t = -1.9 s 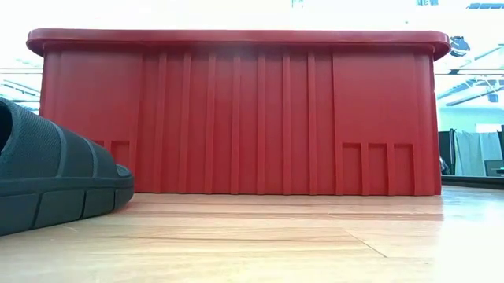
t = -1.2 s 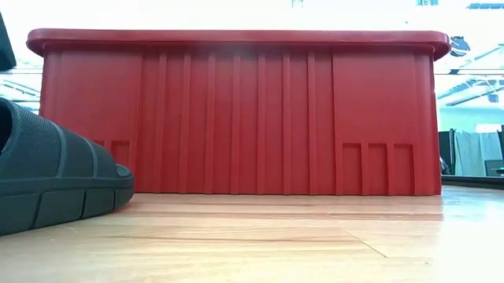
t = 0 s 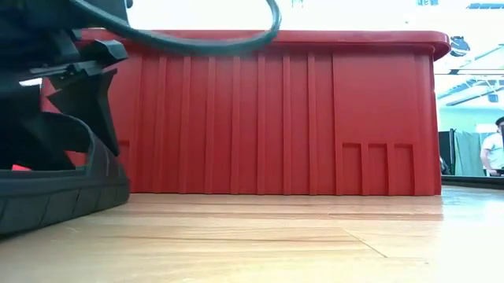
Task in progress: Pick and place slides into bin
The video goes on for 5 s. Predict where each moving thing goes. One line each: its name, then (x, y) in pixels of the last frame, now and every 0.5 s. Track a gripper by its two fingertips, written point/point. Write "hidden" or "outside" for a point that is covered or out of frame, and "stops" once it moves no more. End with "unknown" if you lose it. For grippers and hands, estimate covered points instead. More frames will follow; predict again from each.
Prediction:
black slide sandal: (47, 177) (41, 132) (89, 82) (137, 32) hidden hidden hidden hidden hidden hidden hidden
left gripper: (117, 154)/(74, 170) (106, 143)/(88, 148) outside outside (151, 83)/(140, 85) (150, 88)/(139, 90) (133, 97)/(122, 99) (133, 96)/(117, 99) (141, 86)/(114, 91) (150, 75)/(110, 82) (143, 59)/(110, 64)

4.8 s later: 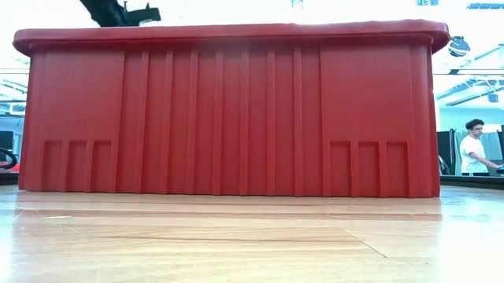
left gripper: (143, 59)/(110, 64) outside outside outside outside (73, 20)/(67, 20) (74, 26)/(67, 28) (76, 30)/(69, 36) (100, 20)/(83, 53) (115, 14)/(91, 63) (114, 15)/(91, 64)
right gripper: outside outside outside outside outside outside (439, 20)/(444, 25) (446, 25)/(451, 31) (431, 27)/(440, 44) (413, 23)/(428, 60) (400, 28)/(420, 78)

